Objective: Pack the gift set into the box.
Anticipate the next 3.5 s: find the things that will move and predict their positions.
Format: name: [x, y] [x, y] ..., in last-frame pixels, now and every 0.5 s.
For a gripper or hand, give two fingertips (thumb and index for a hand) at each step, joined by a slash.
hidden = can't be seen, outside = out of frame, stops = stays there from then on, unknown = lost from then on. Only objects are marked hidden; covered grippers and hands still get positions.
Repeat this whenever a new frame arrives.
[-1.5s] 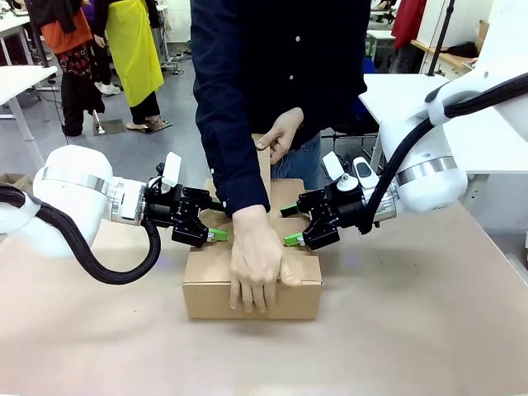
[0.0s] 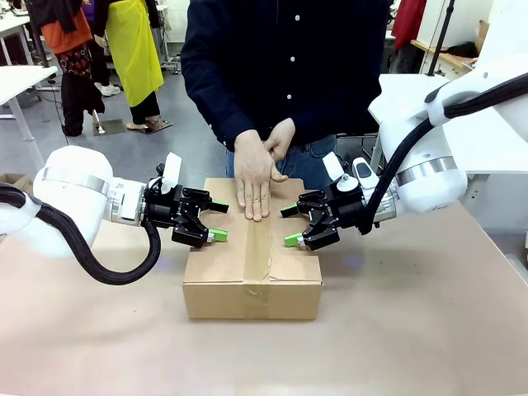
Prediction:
brown packing tape roll: [263, 163] [265, 175] [305, 172] [328, 177] [333, 181] [335, 184] [332, 189] [334, 193]
hand on the left: [286, 177]/[266, 215] [281, 153]/[268, 186] [273, 172]/[264, 190] [281, 174]/[275, 181] [262, 177]/[257, 186] [236, 182]/[231, 195] [228, 182]/[222, 196] [241, 180]/[236, 194]
hand on the right: [263, 148]/[271, 163] [267, 158]/[274, 174] [298, 160]/[302, 159] [316, 175]/[324, 179] [324, 178]/[332, 186] [330, 177]/[338, 186] [324, 182]/[335, 188] [324, 186]/[337, 190]
robot's left gripper: [227, 238]/[228, 210] [227, 238]/[228, 210] [227, 238]/[228, 209] [227, 238]/[228, 209] [227, 238]/[228, 209] [208, 220]/[211, 190] [84, 184]/[81, 150] [86, 182]/[85, 148]
robot's right gripper: [282, 215]/[284, 241] [282, 215]/[284, 241] [282, 215]/[284, 241] [282, 215]/[284, 241] [282, 215]/[284, 241] [287, 201]/[292, 225] [439, 171]/[440, 192] [429, 170]/[429, 193]

